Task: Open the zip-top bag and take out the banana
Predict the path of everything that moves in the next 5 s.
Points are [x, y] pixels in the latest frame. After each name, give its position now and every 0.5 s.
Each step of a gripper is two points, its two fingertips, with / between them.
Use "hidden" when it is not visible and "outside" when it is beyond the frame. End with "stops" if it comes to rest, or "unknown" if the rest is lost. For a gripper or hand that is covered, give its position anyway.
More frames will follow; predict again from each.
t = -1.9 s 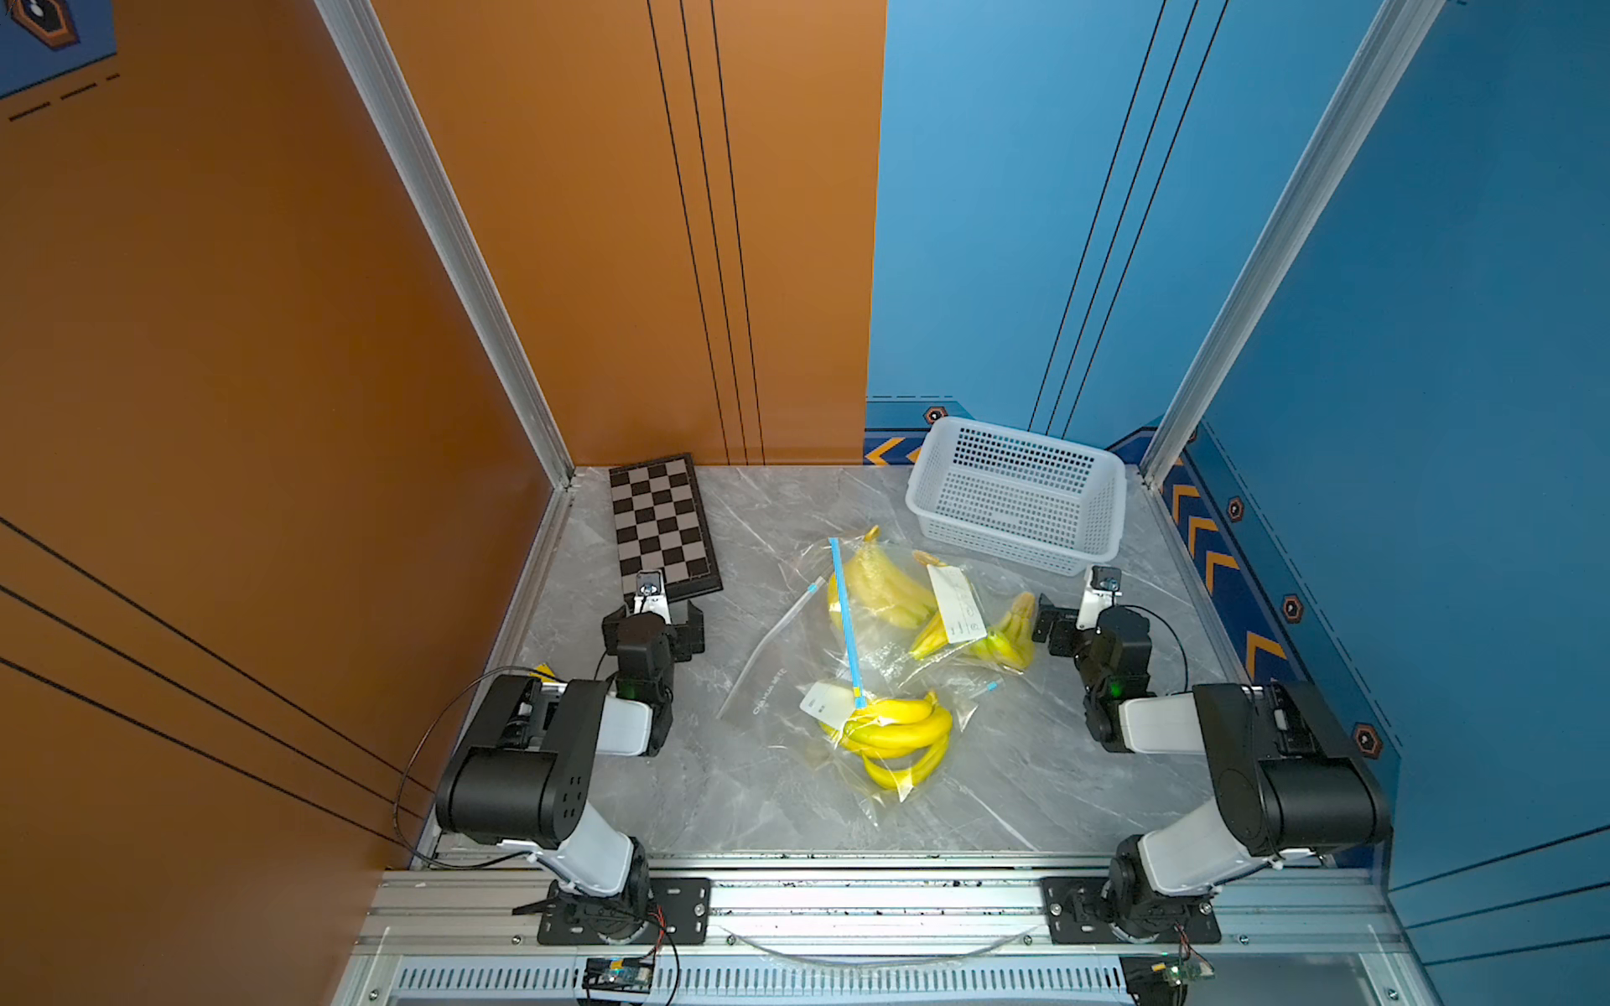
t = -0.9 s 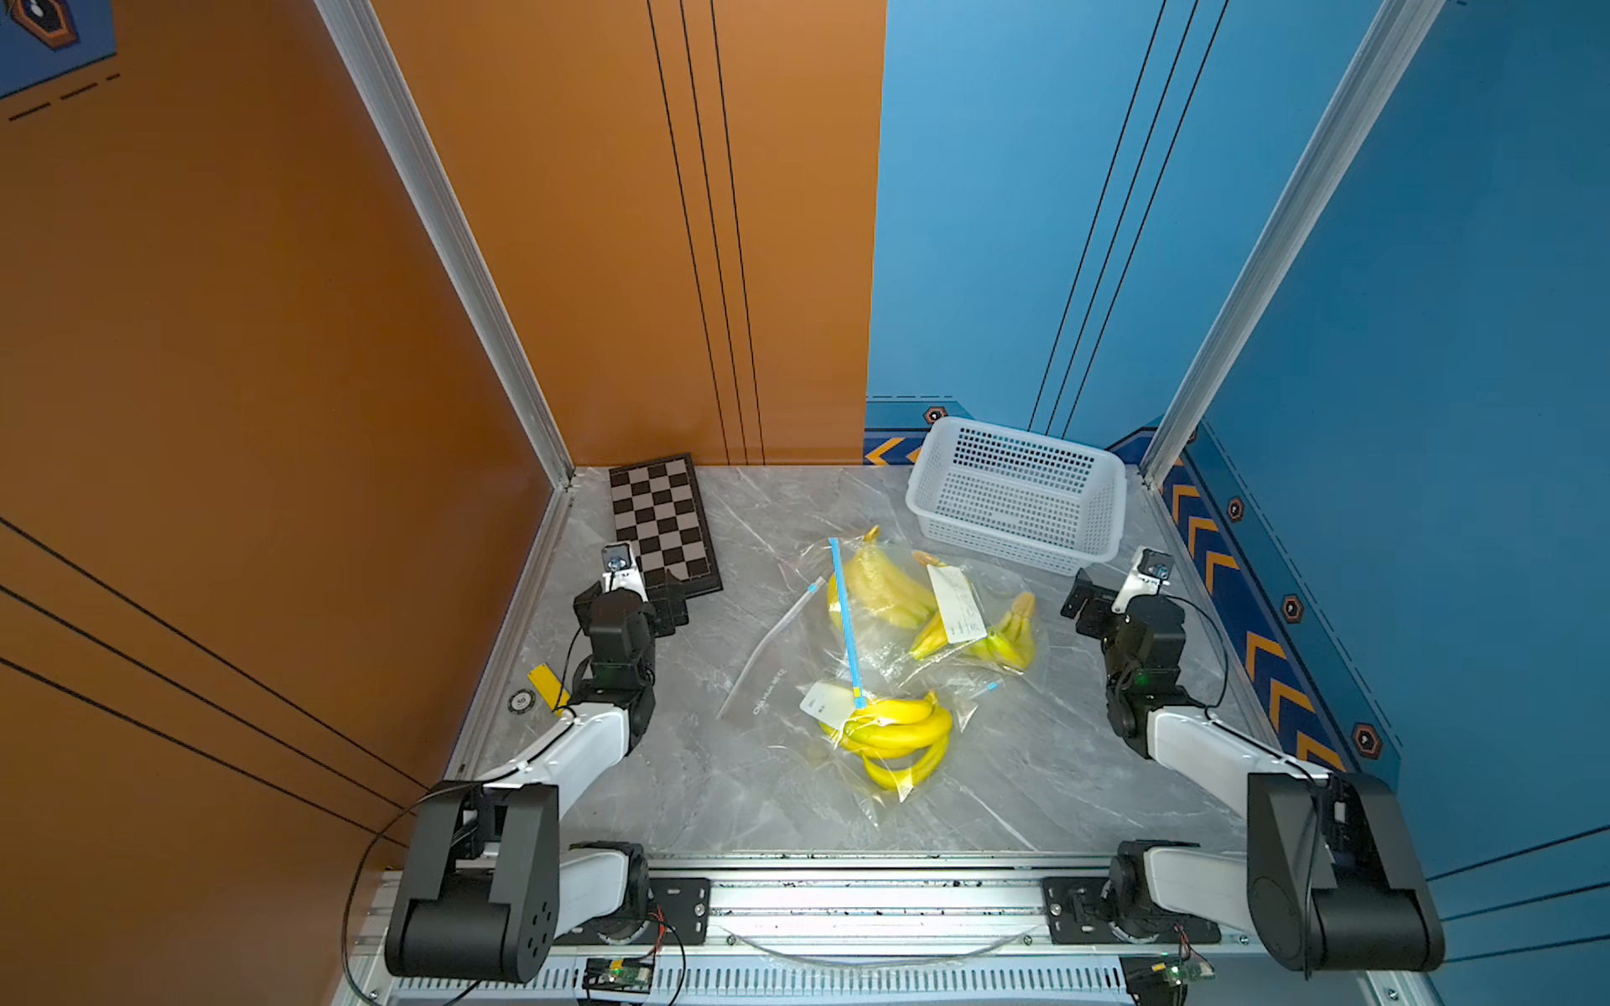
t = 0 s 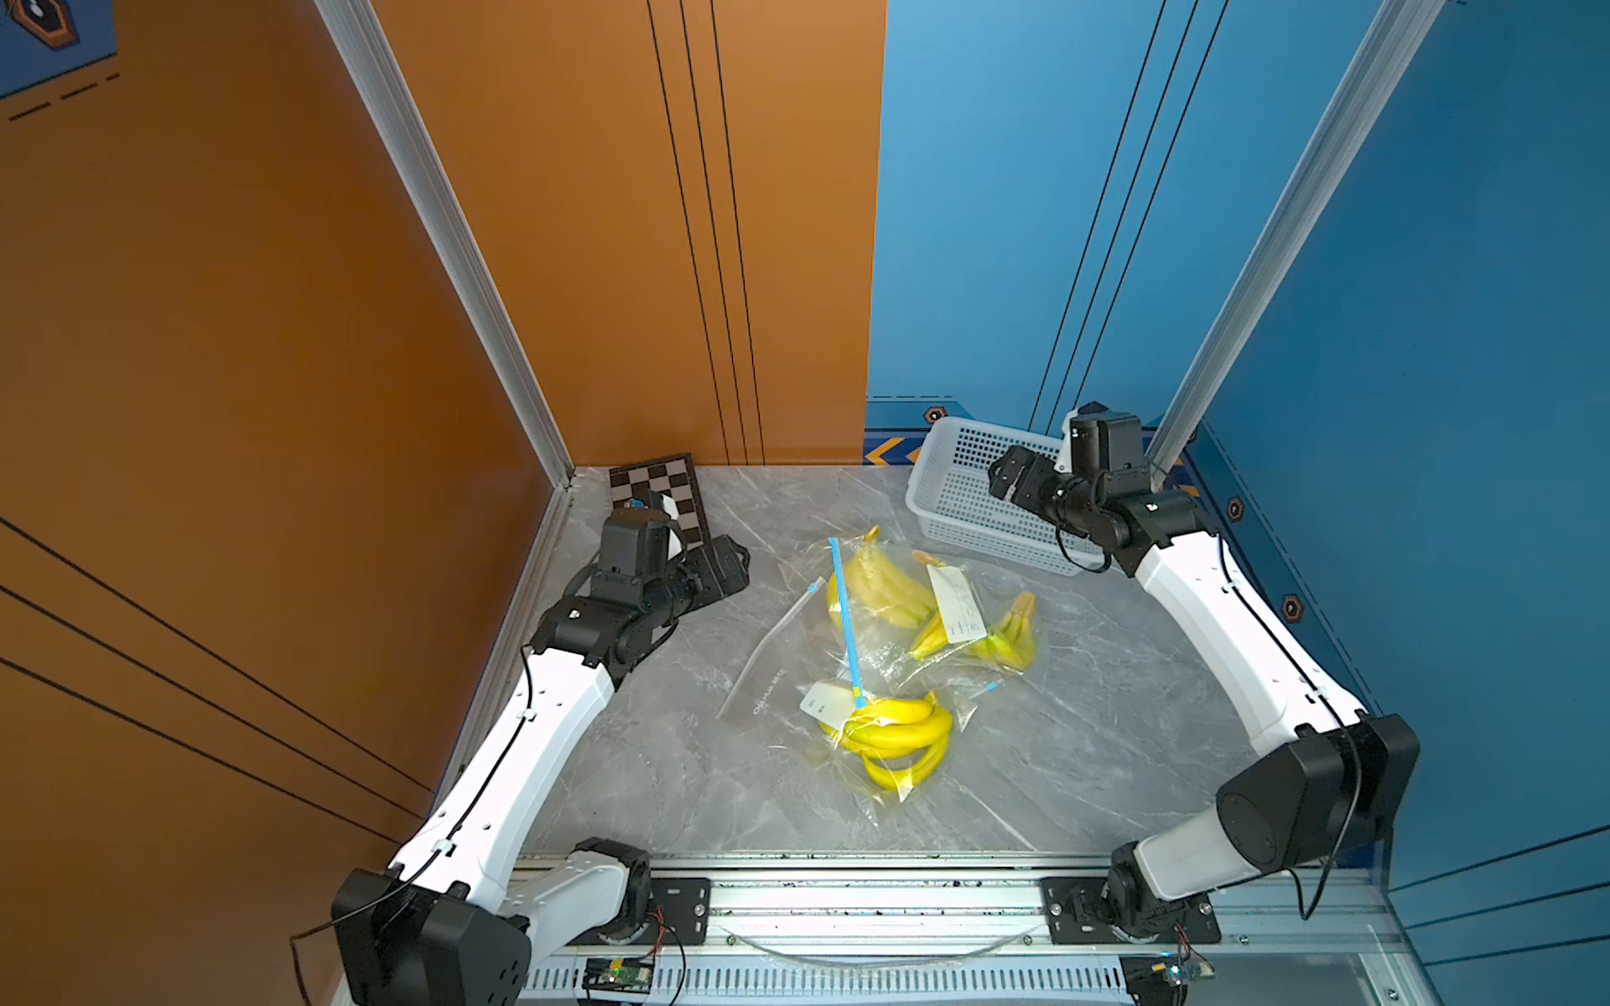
robot's left gripper: [691, 579]/[747, 555] [732, 624]/[788, 608] [737, 666]/[789, 642] [715, 678]/[761, 645] [697, 701]/[740, 665] [688, 716]/[731, 678] [690, 699]/[738, 664] [718, 654]/[776, 631] [672, 690]/[724, 652] [687, 685]/[735, 649] [688, 683]/[735, 647]
robot's right gripper: [993, 469]/[1049, 496] [927, 545]/[993, 564] [925, 602]/[997, 608] [870, 638]/[935, 626] [814, 656]/[863, 635] [859, 637]/[870, 630] [884, 607]/[886, 607] [895, 633]/[955, 613] [826, 662]/[880, 629] [857, 667]/[895, 638] [894, 646]/[895, 645]

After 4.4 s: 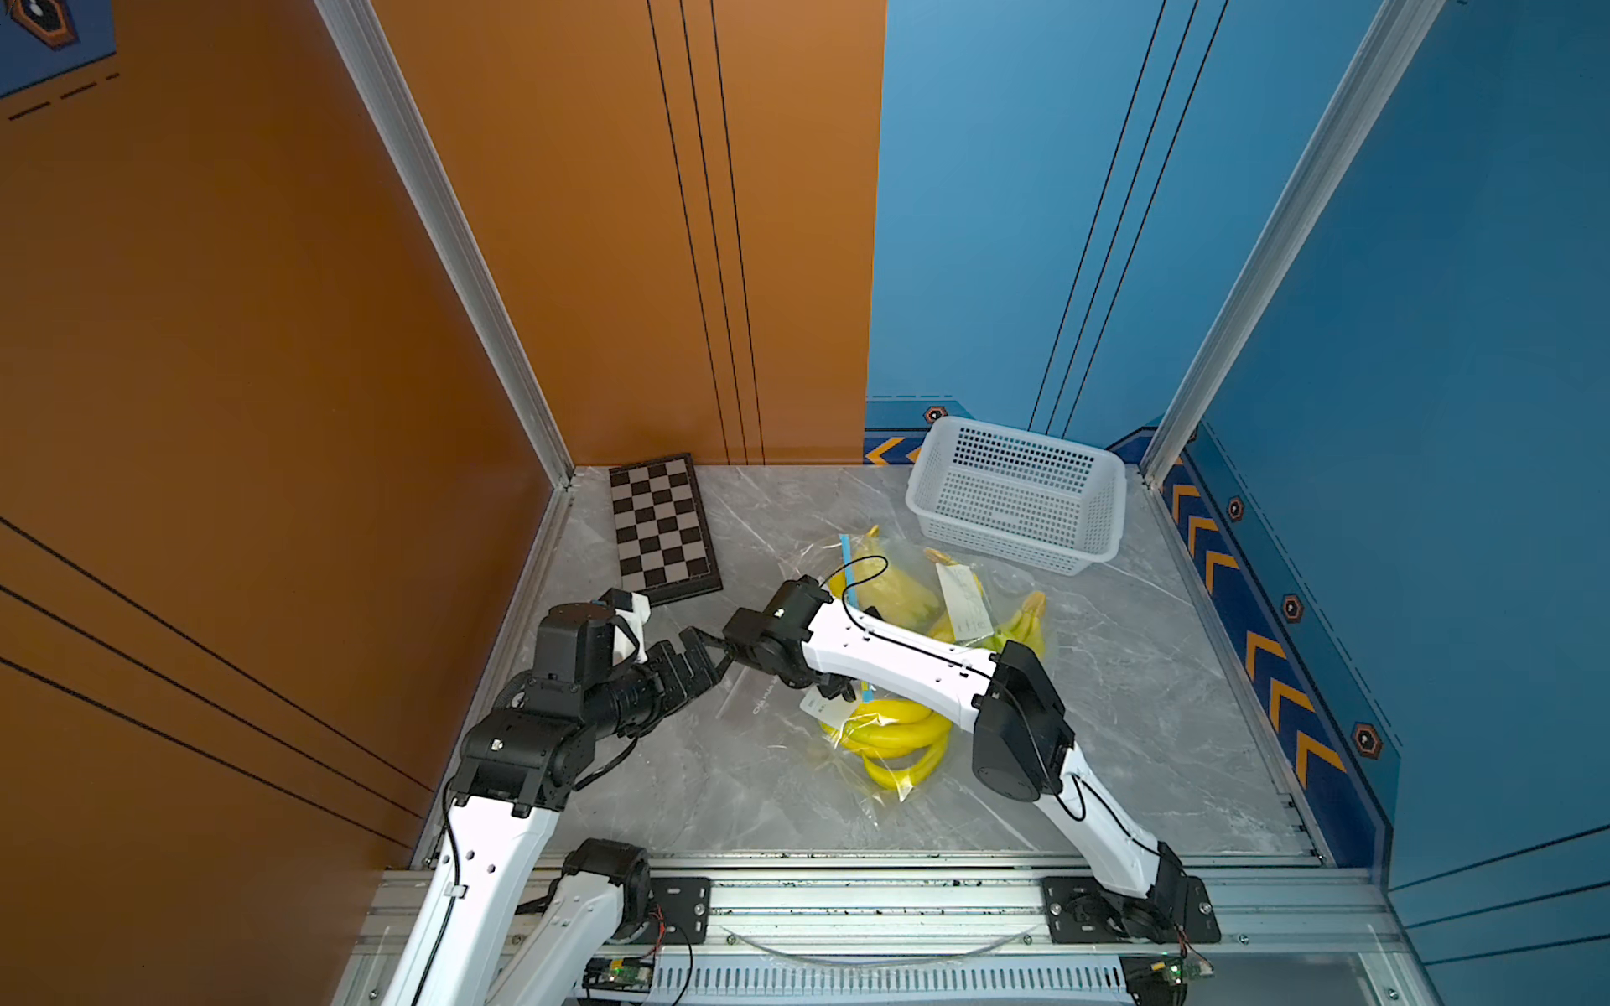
clear zip-top bag with blue zipper: [938, 614] [944, 598] [950, 582] [941, 598] [928, 621] [929, 624] [938, 627] [947, 631] [952, 634] [958, 634] [961, 623]
yellow banana with green tip: [991, 631] [981, 631] [971, 631] [956, 634] [941, 638] [939, 647] [942, 650] [945, 653] stops
robot's left gripper: [686, 686]/[734, 650] [687, 684]/[735, 648] [693, 658]/[742, 623] [781, 634]/[837, 616] [823, 585]/[878, 568] [891, 591]/[892, 590] [903, 573]/[904, 572] [911, 577]/[912, 576] [909, 576]/[911, 575] stops
robot's right gripper: [854, 664]/[895, 634] [887, 653]/[888, 652] [948, 577]/[950, 576] [943, 673]/[944, 673] [938, 689]/[939, 689] [944, 679]/[946, 679] [972, 707]/[1018, 686] [969, 707]/[1015, 690] [948, 729]/[978, 715] [989, 706]/[993, 705] [1000, 691]/[1003, 689]

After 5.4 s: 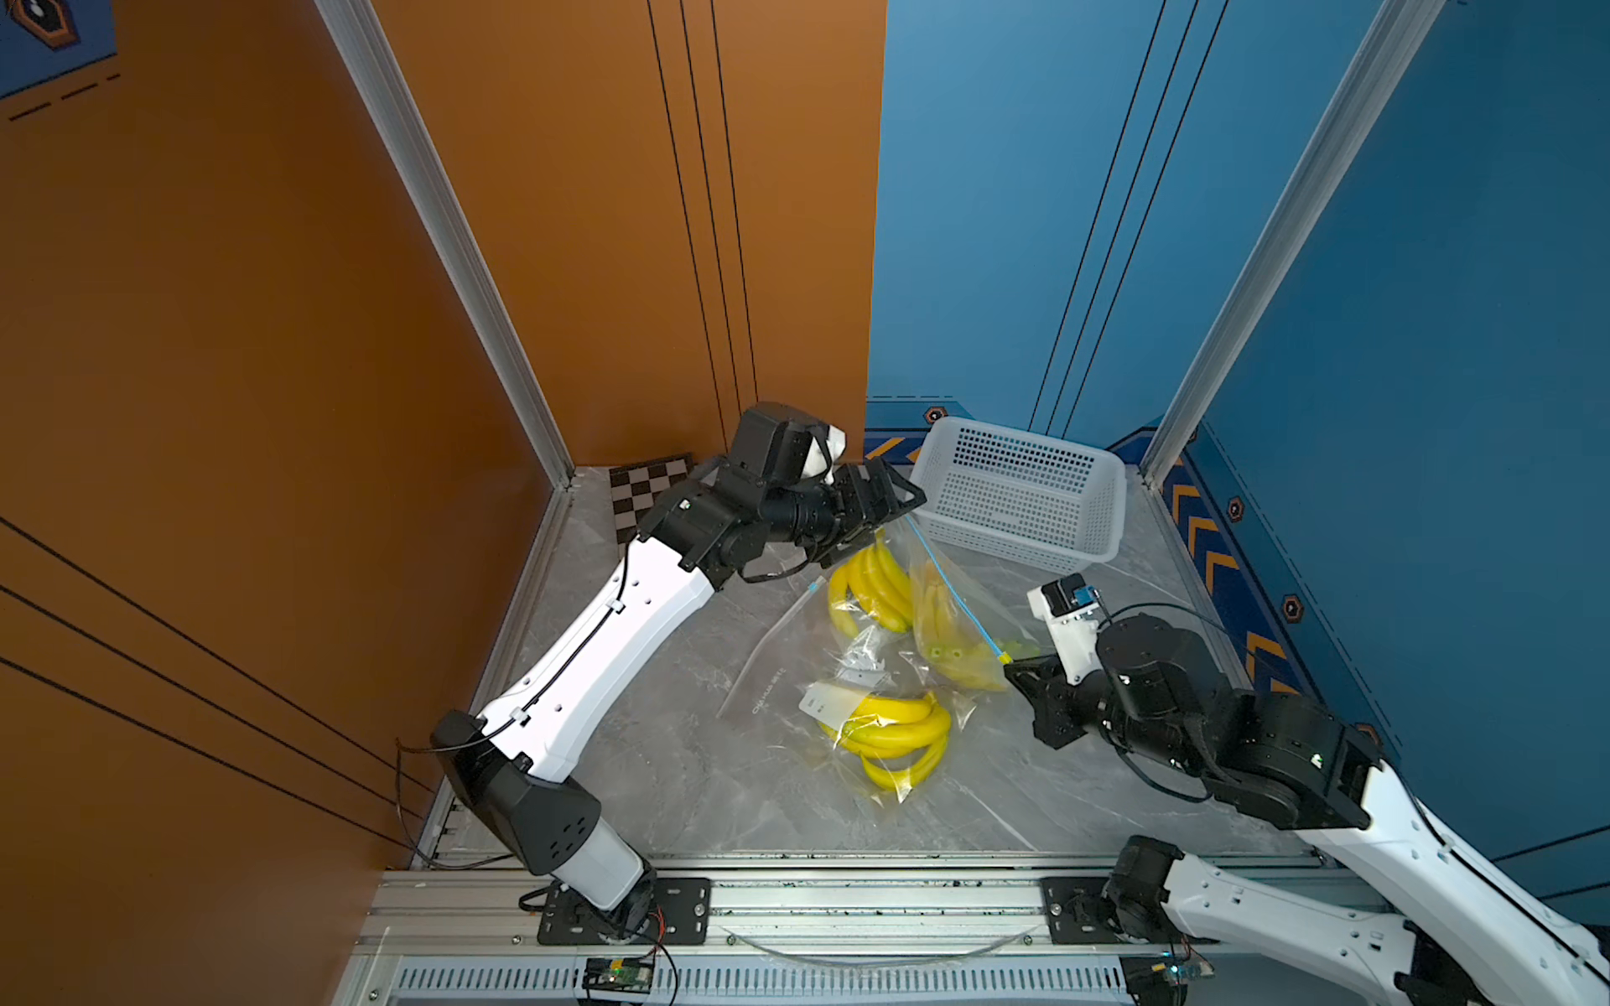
clear zip-top bag with blue zipper: [963, 614] [971, 634] [981, 646] [991, 651] [992, 654] stops
yellow banana with green tip: [958, 646] [971, 663] [984, 669] [991, 677] [992, 683] stops
robot's left gripper: [877, 534]/[924, 498] [954, 544]/[1006, 585] [967, 605]/[974, 690] [1014, 636]/[1010, 691] [1001, 639]/[999, 683] [1013, 650]/[1009, 679] [1023, 655]/[1019, 679] stops

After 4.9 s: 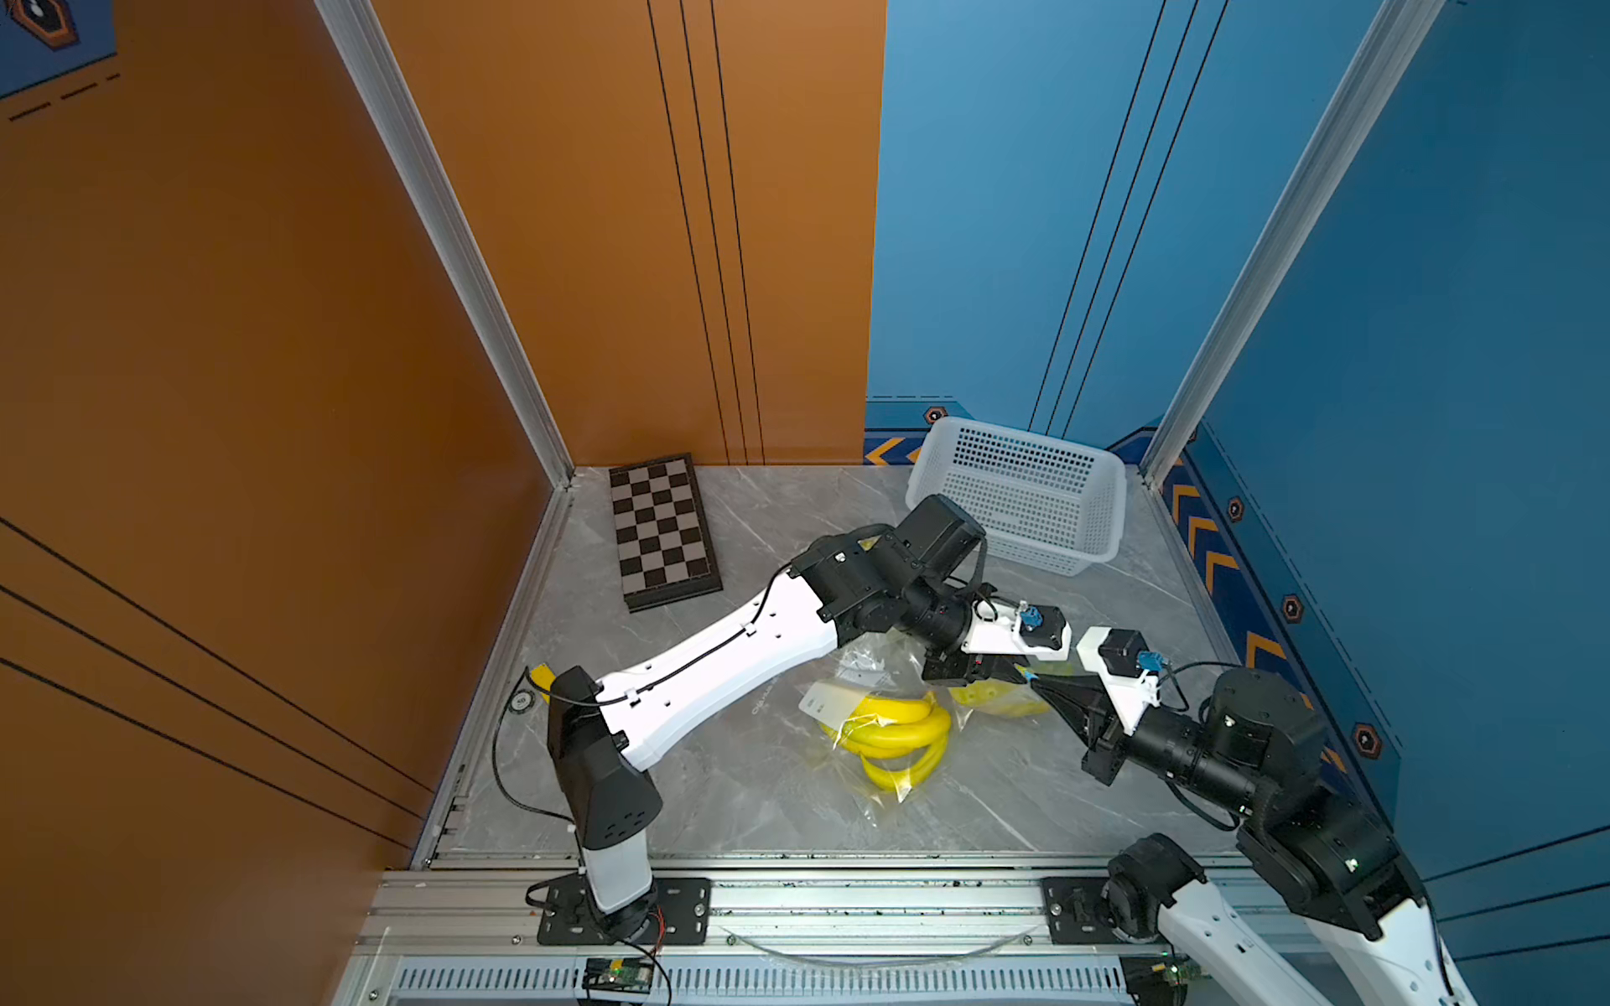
robot's left gripper: [1025, 667]/[1022, 681] [989, 639]/[986, 669] [1037, 653]/[1031, 683] [1034, 667]/[1030, 692] [1031, 679]/[1029, 690] [1020, 664]/[1018, 674] [997, 619]/[992, 663] [1038, 649]/[1031, 682] [1044, 668]/[1042, 678] [1039, 669]/[1038, 675] [1006, 639]/[1004, 644]

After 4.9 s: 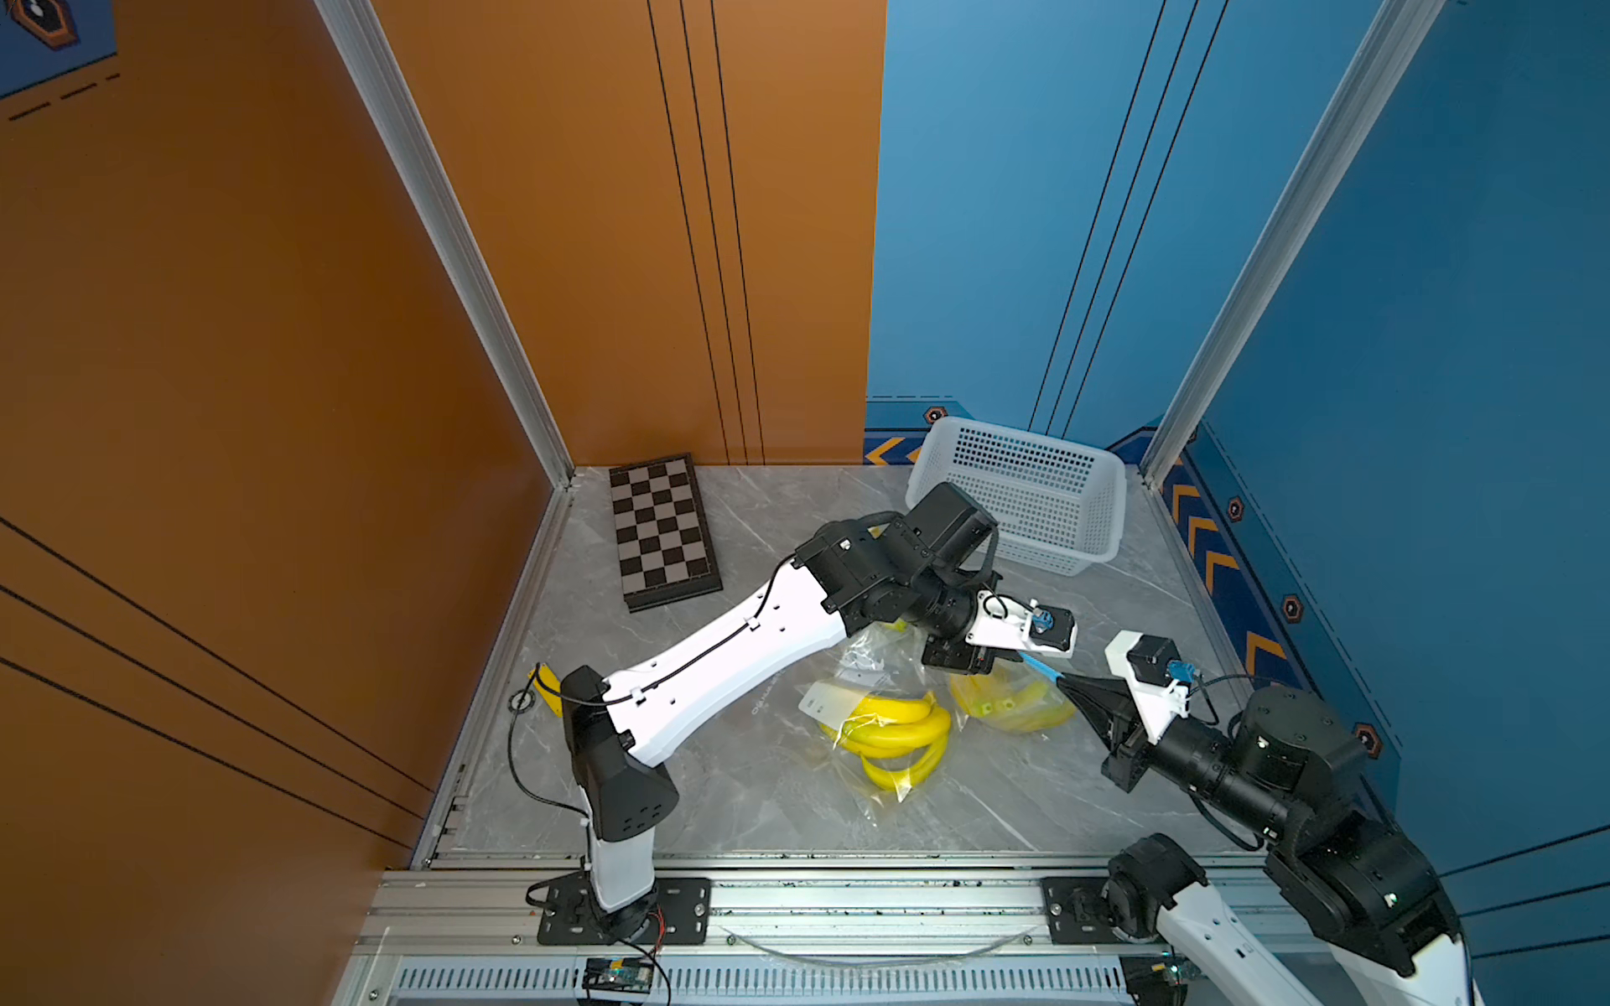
clear zip-top bag with blue zipper: [1009, 672] [981, 659] [962, 651] [958, 666] [963, 696] [963, 701] [963, 700] [964, 699] [973, 687] [987, 672] [994, 670]
yellow banana with green tip: [1009, 702] [969, 674] [951, 669] [951, 677] [963, 685] [966, 687] [966, 687] [967, 686] [975, 680] [986, 673] [993, 673]
robot's left gripper: [1017, 648]/[1015, 654] [925, 597]/[925, 603] [856, 588]/[856, 593] [868, 599]/[868, 604] [900, 620]/[900, 626] [901, 620]/[900, 626] [894, 625]/[893, 631] [892, 625]/[892, 631] [890, 572]/[899, 645] [844, 550]/[905, 542] [905, 669]/[968, 647]
robot's right gripper: [1058, 679]/[1059, 678] [1064, 674]/[1065, 673] [1063, 673]/[1064, 672] [1031, 680]/[1068, 642] [971, 697]/[1003, 675] [972, 695]/[997, 680] [961, 699]/[989, 682] [956, 709]/[974, 696] [982, 675]/[983, 675] [1001, 632]/[1003, 632] [1001, 628]/[1002, 628]

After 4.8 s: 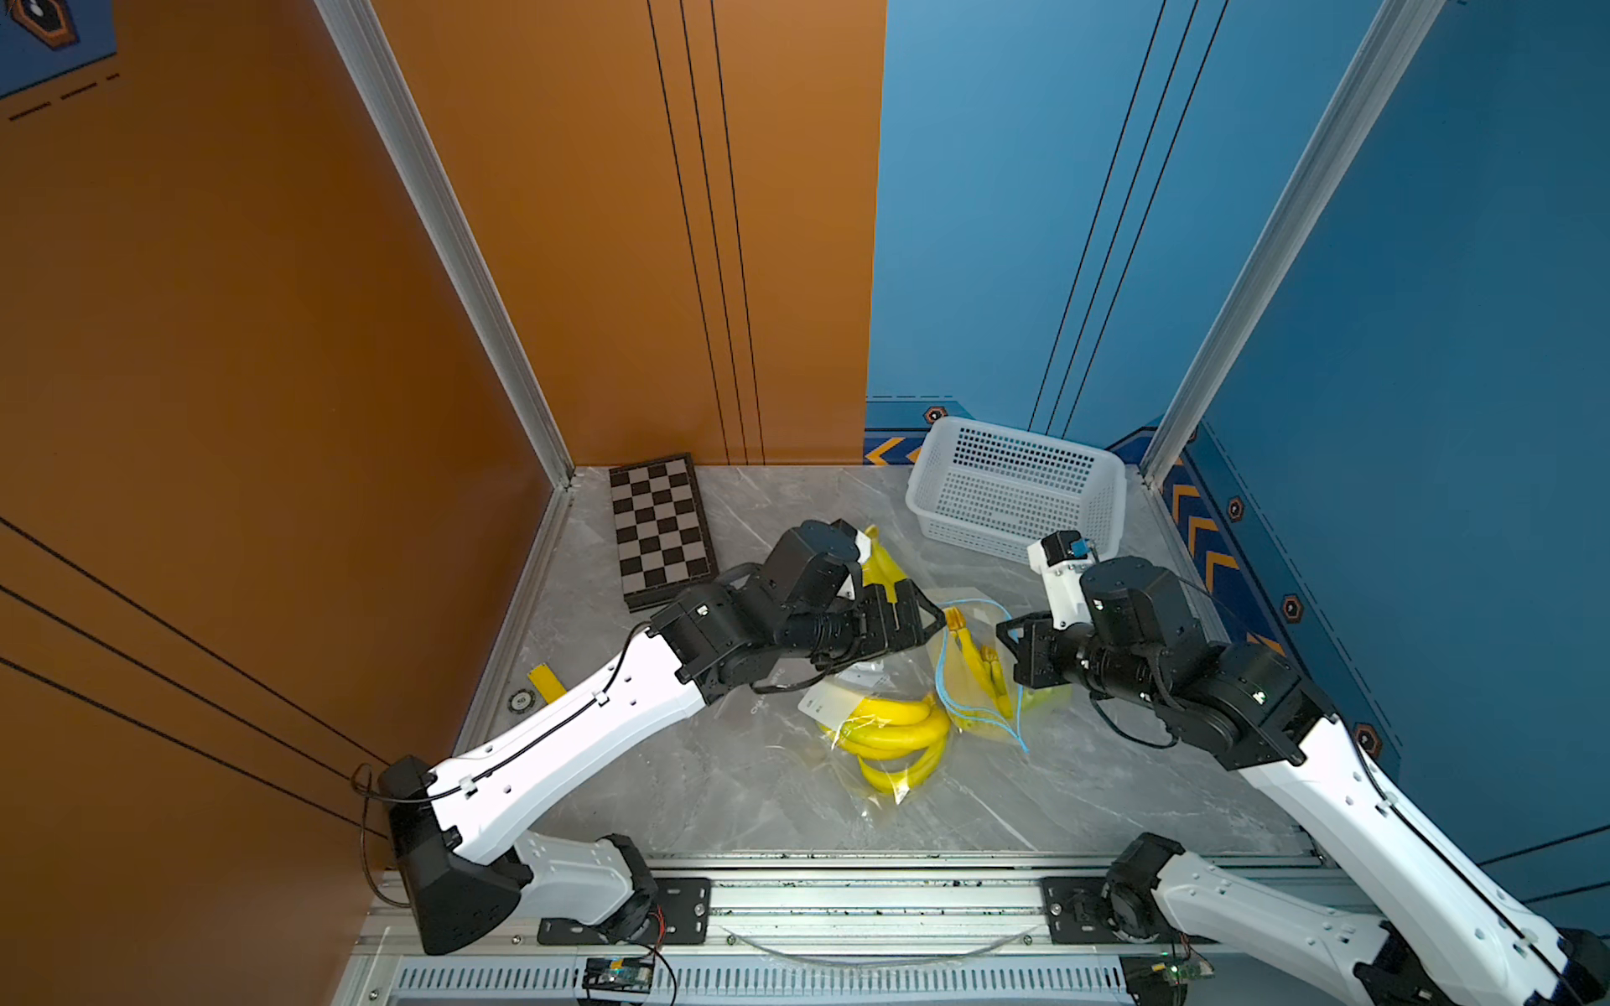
clear zip-top bag with blue zipper: [991, 672] [999, 669] [999, 631] [1011, 631] [1020, 637] [1025, 651] [1028, 655] [1029, 667] [1023, 675] stops
robot's left gripper: [881, 641]/[943, 620] [948, 677]/[980, 665] [971, 590]/[972, 589] [980, 593]/[981, 593] [1025, 615]/[1026, 615] [1000, 632]/[1025, 633] [998, 640]/[1001, 640] [1001, 624]/[1003, 624] [1021, 654]/[1023, 654] stops
robot's right gripper: [999, 630]/[1000, 630] [1005, 628]/[1006, 628] [1030, 616]/[1031, 616] [1093, 626]/[1094, 627] [1067, 630]/[1095, 634] [1083, 628]/[1084, 629] [1088, 631]/[1089, 631] [1107, 626]/[1108, 626] [1100, 640]/[1116, 645] [1023, 679]/[1025, 680] [1031, 689]/[1036, 690]

